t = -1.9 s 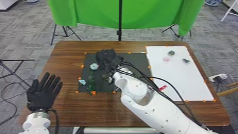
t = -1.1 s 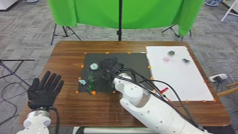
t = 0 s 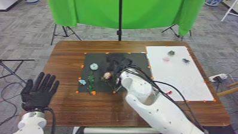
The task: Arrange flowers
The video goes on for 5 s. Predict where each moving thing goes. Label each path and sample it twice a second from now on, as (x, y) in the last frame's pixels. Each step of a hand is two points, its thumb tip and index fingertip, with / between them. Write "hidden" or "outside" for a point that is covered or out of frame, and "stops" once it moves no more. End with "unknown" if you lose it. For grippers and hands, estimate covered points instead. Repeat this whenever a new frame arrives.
small pink flower: (166, 59) hidden hidden hidden hidden (131, 79) hidden hidden (121, 80) stops
right hand: (113, 73)/(108, 68) (162, 55)/(158, 51) (155, 60)/(151, 56) (149, 65)/(144, 61) (142, 70)/(137, 66) (131, 79)/(126, 76) (119, 82)/(116, 78) (119, 82)/(116, 78) (123, 79)/(117, 71) (159, 60)/(152, 56) (165, 62)/(162, 58)

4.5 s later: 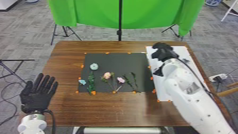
dark blue-gray flower: (186, 61) hidden hidden hidden hidden hidden (127, 77) stops
left hand: (29, 82)/(41, 74) (30, 81)/(42, 74) (31, 81)/(42, 74) (32, 80)/(43, 73) (33, 80)/(45, 73) (34, 80)/(46, 73) (34, 80)/(46, 73) (35, 80)/(47, 73) (40, 77)/(52, 70) (42, 75)/(54, 68) (42, 76)/(54, 68)
right hand: (159, 60)/(152, 56) (165, 62)/(162, 58) (172, 64)/(171, 59) (172, 66)/(172, 62) (146, 73)/(144, 69) (131, 76)/(127, 72) (134, 73)/(130, 68) (152, 61)/(147, 58) (170, 55)/(167, 51) (169, 57)/(170, 52) (160, 65)/(160, 60)

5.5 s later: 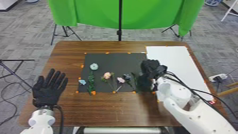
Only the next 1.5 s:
left hand: (41, 77)/(53, 70) (41, 77)/(53, 70) (40, 75)/(52, 68) (38, 72)/(49, 65)
right hand: (145, 77)/(143, 72) (145, 78)/(141, 72) (148, 68)/(144, 61) (153, 48)/(152, 38)

